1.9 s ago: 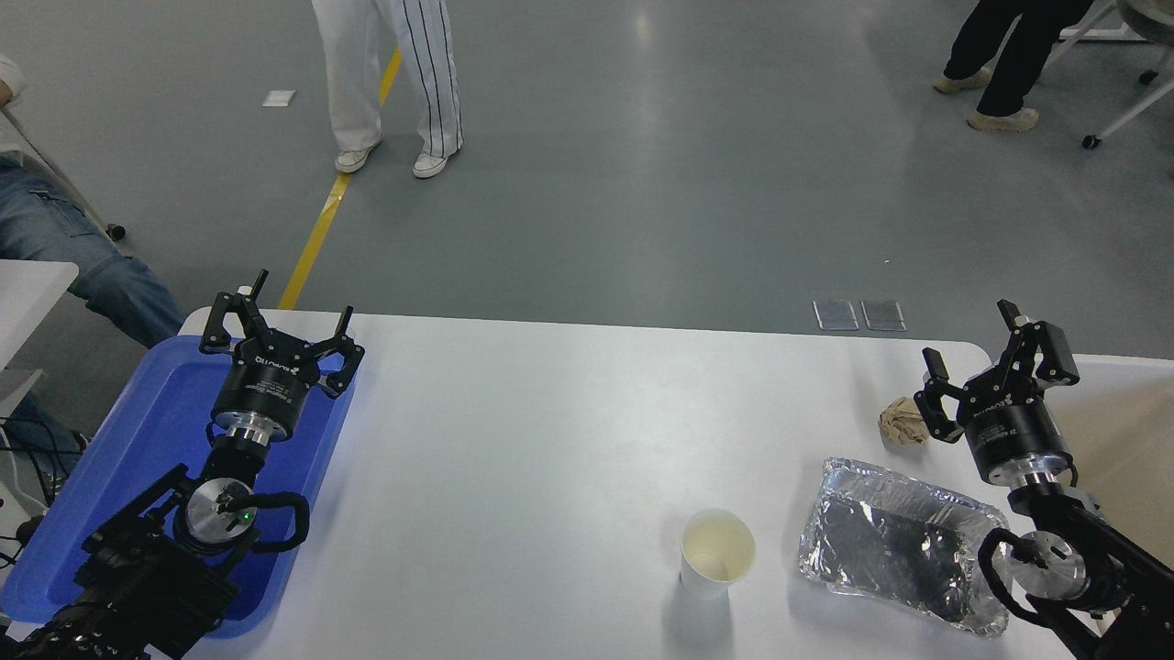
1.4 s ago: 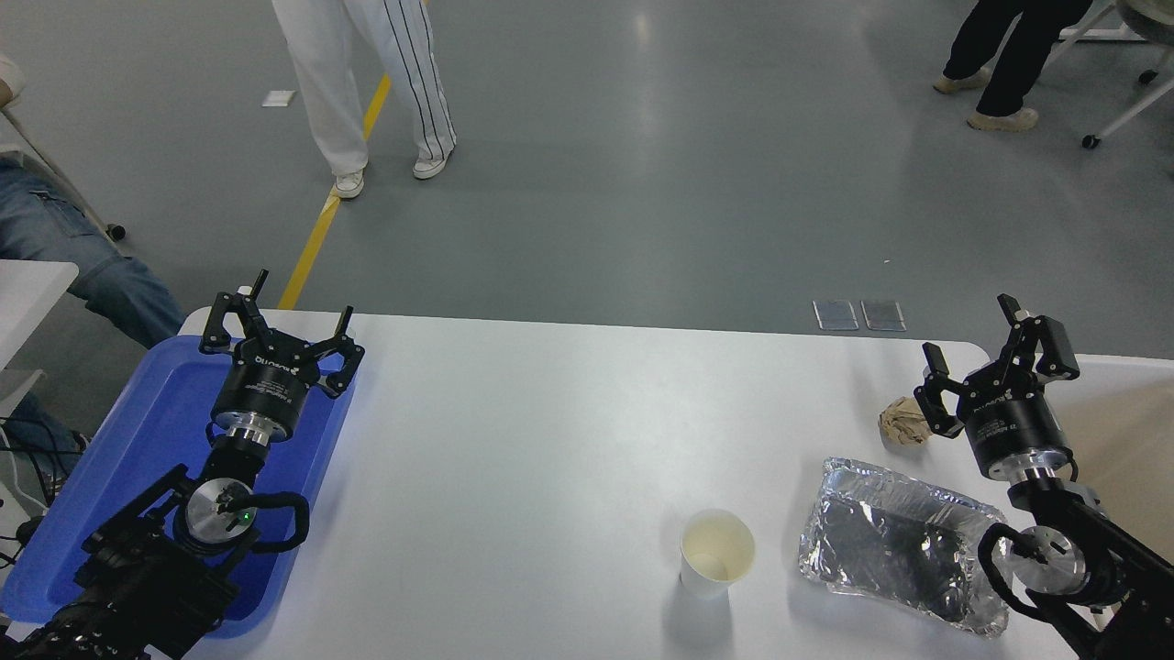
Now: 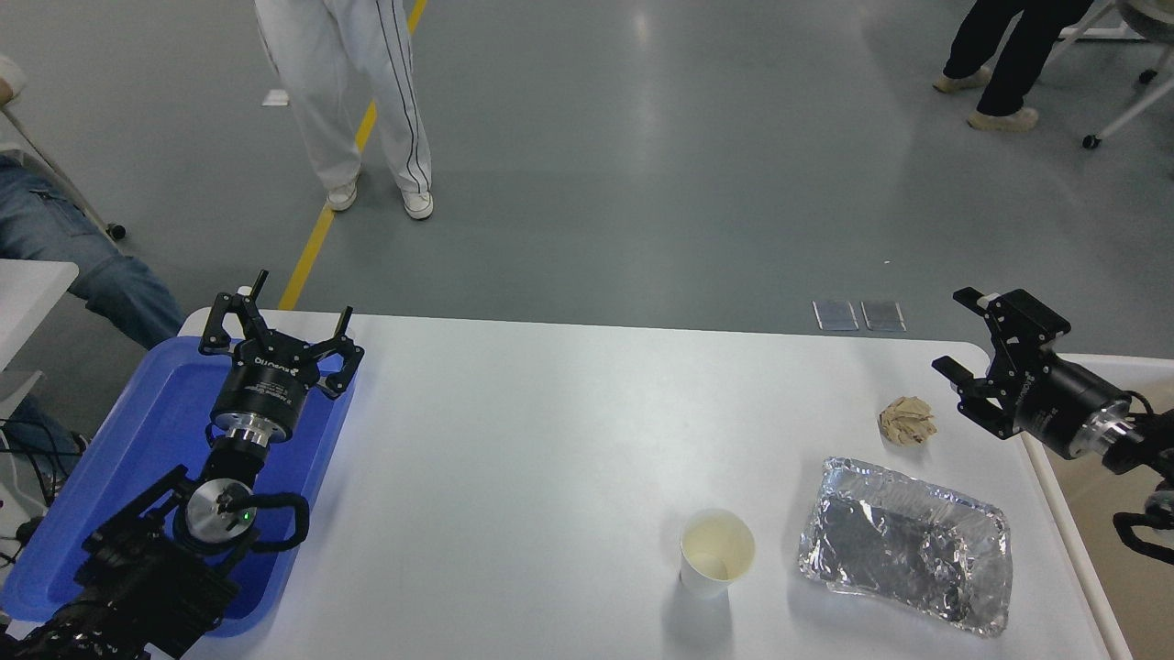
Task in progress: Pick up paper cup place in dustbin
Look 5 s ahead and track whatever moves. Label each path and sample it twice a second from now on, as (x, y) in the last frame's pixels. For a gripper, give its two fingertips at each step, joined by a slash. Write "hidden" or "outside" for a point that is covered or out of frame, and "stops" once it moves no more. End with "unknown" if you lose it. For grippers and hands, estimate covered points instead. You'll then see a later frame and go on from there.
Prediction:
robot's right gripper: (948, 298)/(929, 362) (933, 341)/(946, 411) (938, 341)/(981, 405) (947, 321)/(1020, 362) (943, 304)/(1038, 305) (958, 307)/(1058, 287) (890, 295)/(985, 287) (833, 326)/(923, 324) (812, 402)/(898, 401) (788, 472)/(863, 470) (760, 516)/(832, 513)

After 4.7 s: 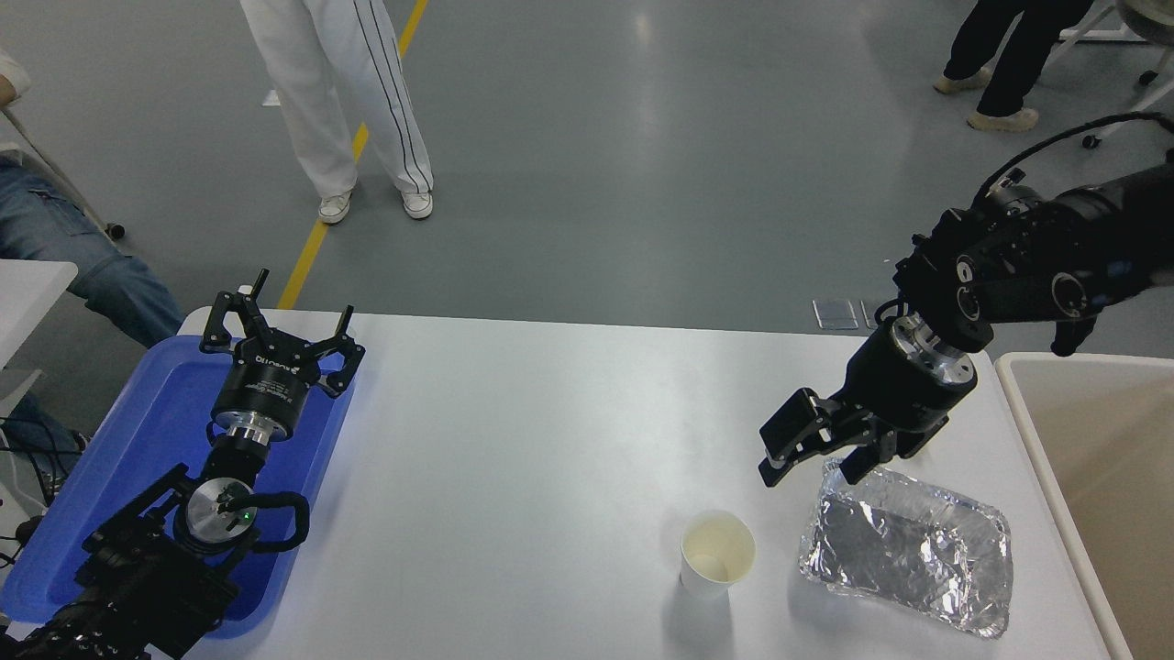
white paper cup: (715, 556) (715, 556) (715, 556) (715, 556) (715, 556) (715, 556) (712, 566) (725, 557) (765, 506) (805, 397) (834, 319)
robot's right gripper: (778, 492)/(856, 489) (734, 507)/(804, 504) (724, 515)/(789, 512) (728, 546)/(790, 540) (720, 552)/(778, 549) (737, 566)/(755, 565) (755, 586)/(755, 586) (760, 580)/(760, 580) (808, 535)/(808, 535) (857, 401)/(857, 401) (885, 327)/(885, 327)

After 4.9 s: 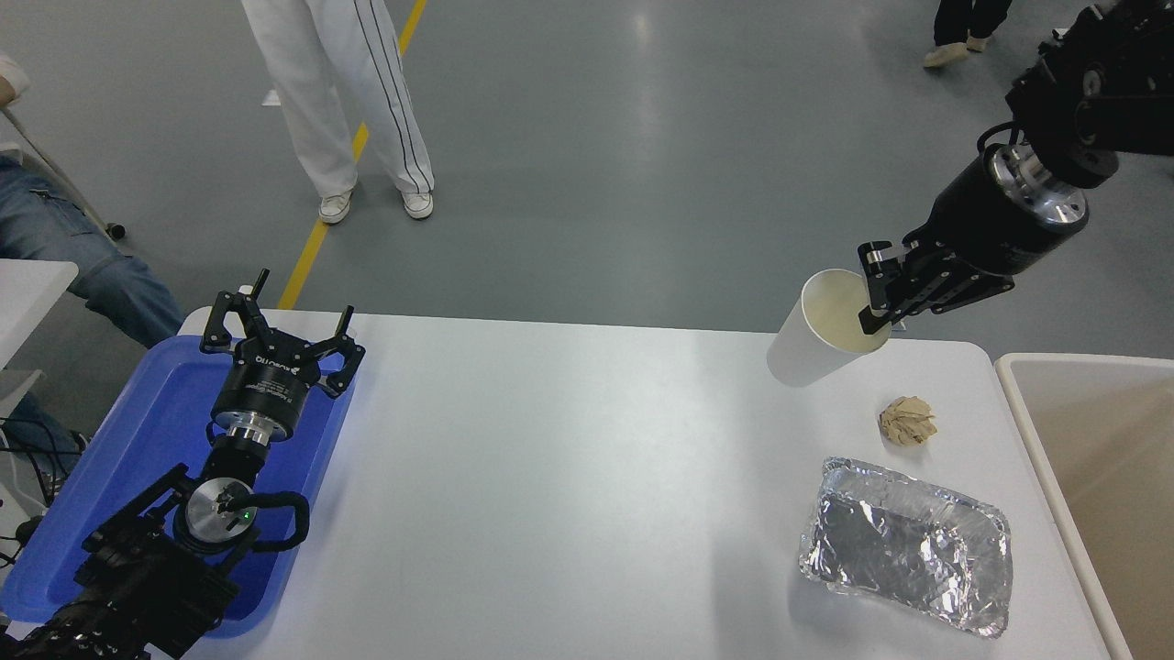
white paper cup: (827, 328) (854, 292) (975, 319) (1103, 366) (1165, 411) (1171, 467) (1162, 484) (1163, 472) (1170, 467) hidden hidden
robot's right gripper: (878, 335)/(878, 335) (904, 301)/(904, 301) (1020, 321)/(1020, 321) (1170, 378)/(1170, 378) outside outside outside outside outside outside outside

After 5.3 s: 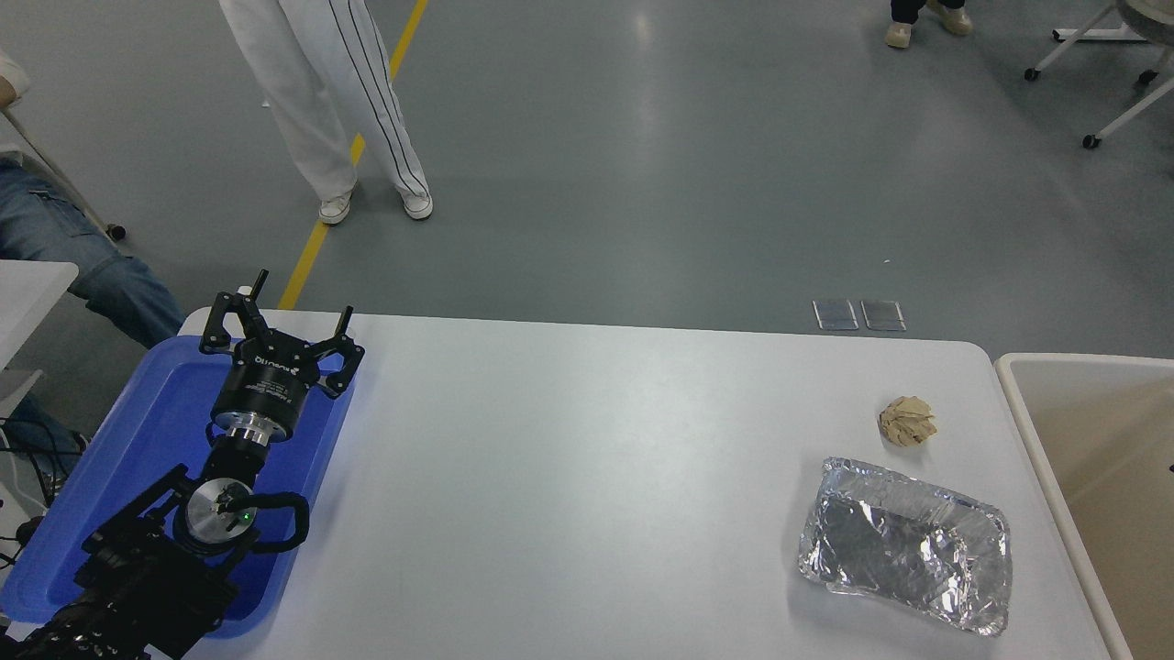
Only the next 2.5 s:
robot's right gripper: outside outside outside outside outside (1143, 362)/outside

